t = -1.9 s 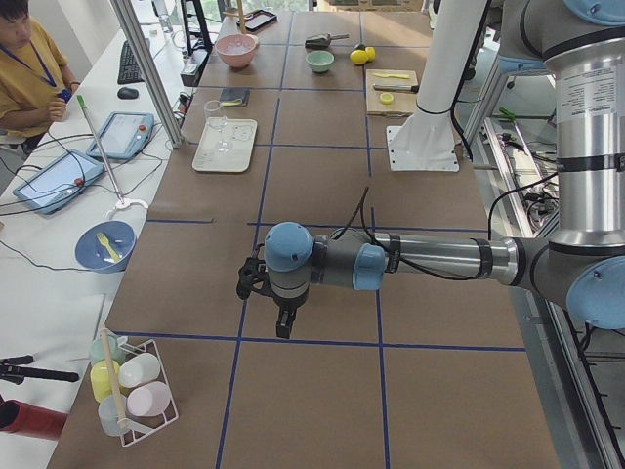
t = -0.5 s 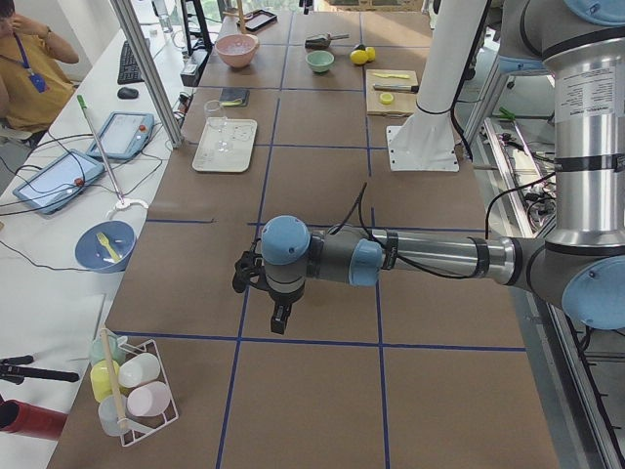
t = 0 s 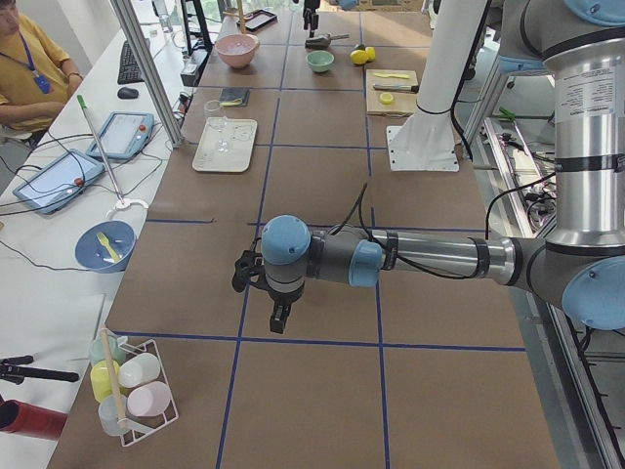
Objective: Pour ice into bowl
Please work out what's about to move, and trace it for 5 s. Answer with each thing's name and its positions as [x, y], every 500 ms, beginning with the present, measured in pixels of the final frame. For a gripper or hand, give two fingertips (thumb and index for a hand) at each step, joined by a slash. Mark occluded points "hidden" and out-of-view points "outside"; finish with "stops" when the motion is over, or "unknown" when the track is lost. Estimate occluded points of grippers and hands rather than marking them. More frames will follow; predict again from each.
green bowl: [319, 62] [319, 62] [320, 62] [321, 62] [322, 62] [311, 64] [308, 95] [308, 133] [308, 169] [309, 171] [311, 173]
hand on the left: [61, 104]/[66, 107] [65, 105]/[71, 110] [65, 103]/[71, 107] [65, 101]/[71, 103] [64, 98]/[71, 99] [22, 43]/[28, 41] [12, 27]/[19, 24] [11, 22]/[19, 19] [11, 17]/[19, 14] stops
robot's right gripper: [313, 40]/[308, 32] [318, 50]/[313, 42] [322, 57]/[316, 49] [321, 60]/[318, 56] [317, 57]/[317, 57] [306, 56]/[306, 56] [305, 82]/[305, 81] [308, 125]/[308, 124] [309, 160]/[309, 160] [312, 168]/[313, 165] [293, 153]/[296, 142]

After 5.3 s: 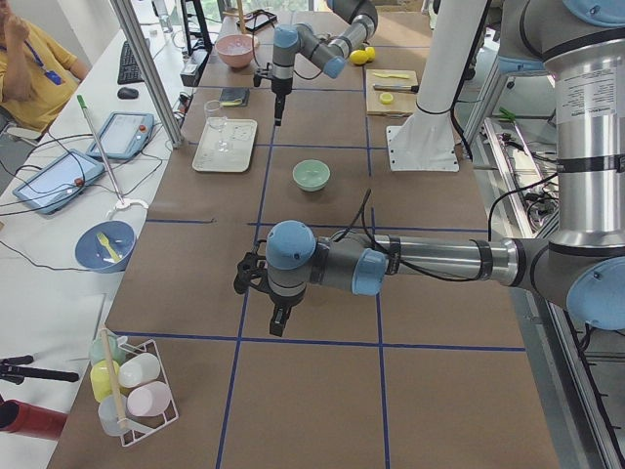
hand on the left: [9, 19]/[16, 15] [7, 18]/[13, 14] [6, 18]/[11, 13] [7, 18]/[12, 13] [8, 19]/[14, 14] [6, 19]/[10, 14] [8, 21]/[13, 17] [14, 25]/[20, 21] [20, 29]/[27, 25] [41, 48]/[49, 47] [70, 75]/[79, 78]
robot's left gripper: [279, 327]/[291, 294] [260, 306]/[275, 274] [223, 265]/[247, 239] [234, 240]/[253, 215] [272, 254]/[283, 229] [300, 271]/[306, 246] [311, 279]/[315, 254] [305, 284]/[308, 260] [300, 283]/[304, 260] [296, 284]/[301, 262] [293, 286]/[297, 264]
robot's right gripper: [277, 122]/[279, 111] [268, 69]/[266, 60] [273, 29]/[268, 21] [283, 15]/[278, 8] [290, 14]/[286, 6] stops

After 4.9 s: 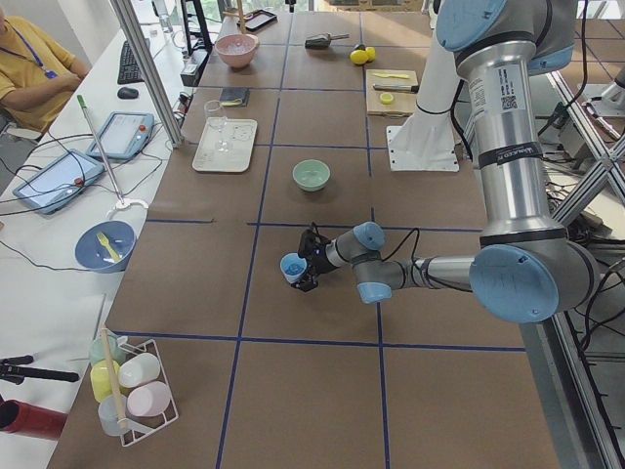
light blue cup: [294, 268] [290, 264] [285, 249] [279, 227] [274, 205] [270, 190] [269, 181] [275, 173] [281, 166] stops
robot's left gripper: [293, 286]/[298, 264] [289, 283]/[294, 263] [283, 275]/[288, 258] [275, 258]/[282, 242] [262, 220]/[274, 210] [255, 203]/[268, 195] [257, 189]/[269, 187] [266, 175]/[278, 179] [271, 166]/[280, 176] [273, 160]/[280, 175] [274, 157]/[279, 174]

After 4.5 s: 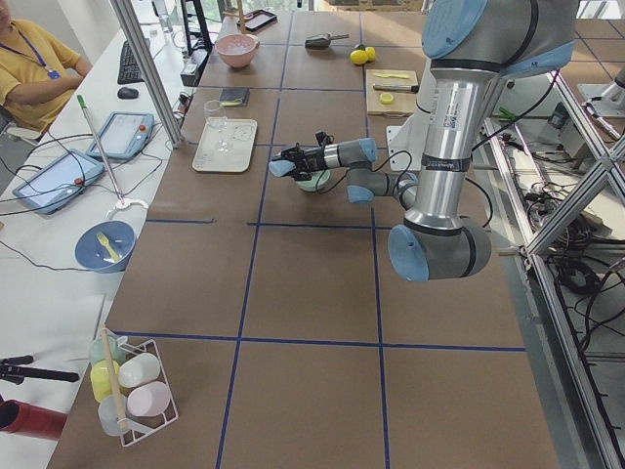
light blue cup: [283, 166] [285, 165] [287, 164] [288, 162] [290, 158] [291, 153] [294, 147] [294, 146] [285, 178] [279, 208] [281, 231]
hand on the left: [71, 76]/[81, 78] [71, 74]/[81, 76] [71, 72]/[82, 75] [65, 66]/[75, 68] [40, 47]/[49, 47] [15, 29]/[22, 26] [3, 21]/[10, 17] stops
robot's left gripper: [273, 160]/[280, 175] [274, 157]/[279, 174] [277, 156]/[282, 174] [280, 156]/[284, 174] [280, 156]/[284, 173] [281, 147]/[285, 164] [283, 147]/[290, 157] [284, 150]/[293, 146] [279, 175]/[288, 163] [270, 229]/[278, 215] [274, 267]/[277, 249]

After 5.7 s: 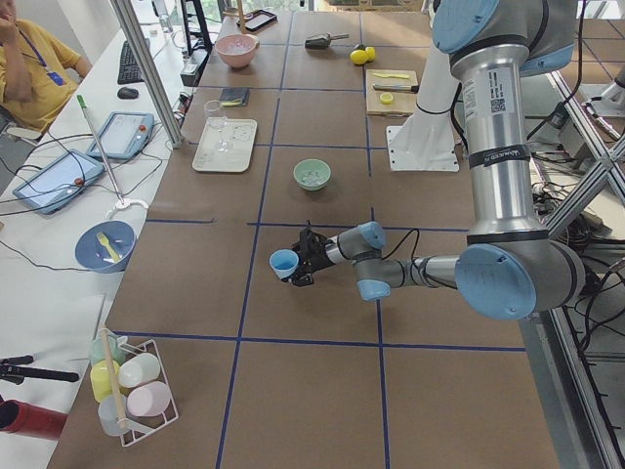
light blue cup: [284, 265] [289, 265] [294, 266] [295, 265] [296, 266] [297, 267] [297, 267] hidden hidden hidden hidden
hand on the left: [3, 21]/[10, 18] [3, 21]/[10, 18] [3, 21]/[10, 18] [10, 23]/[19, 21] [6, 17]/[12, 12] [4, 15]/[9, 9] [4, 16]/[9, 10] [12, 21]/[20, 16] [24, 27]/[34, 24] [26, 30]/[36, 26] [29, 33]/[38, 28]
robot's left gripper: [282, 280]/[282, 262] [289, 279]/[290, 261] [294, 282]/[295, 259] [292, 278]/[292, 253] [286, 264]/[290, 240] [265, 266]/[277, 245] [245, 294]/[265, 276] [265, 333]/[280, 305] [290, 342]/[294, 307] stops
robot's right gripper: [303, 6]/outside [304, 6]/outside [304, 5]/outside [305, 5]/outside [306, 5]/outside [306, 4]/outside [304, 2]/outside [303, 3]/outside [302, 11]/[299, 6] [298, 39]/[294, 33] [307, 77]/[304, 70]

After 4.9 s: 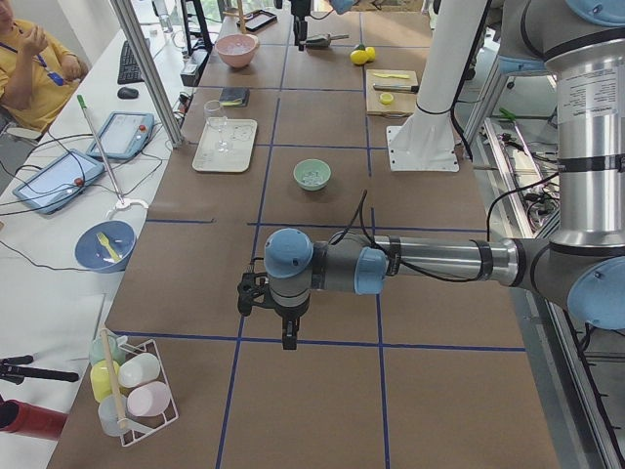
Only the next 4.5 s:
green bowl: [311, 175] [311, 175] [311, 175] [311, 175] [311, 174] [309, 171] [301, 157] [285, 115] [297, 81] [306, 55]
hand on the left: [28, 32]/[37, 27] [34, 35]/[42, 34] [25, 30]/[34, 28] [16, 24]/[23, 21] [8, 20]/[14, 15] [7, 20]/[13, 15] stops
hand on the right: [64, 70]/[66, 79] [47, 39]/[43, 35] [48, 45]/[45, 44] [52, 55]/[49, 59] [57, 64]/[55, 72] [68, 72]/[67, 79] [77, 77]/[76, 84] stops
robot's right gripper: [306, 70]/[303, 64] [299, 117]/[299, 107] [302, 152]/[302, 138] [305, 164]/[305, 150] [308, 166]/[308, 156] [308, 162]/[308, 161] [296, 142]/[296, 142] [281, 89]/[281, 89] [291, 52]/[290, 51] [307, 47]/[307, 46]

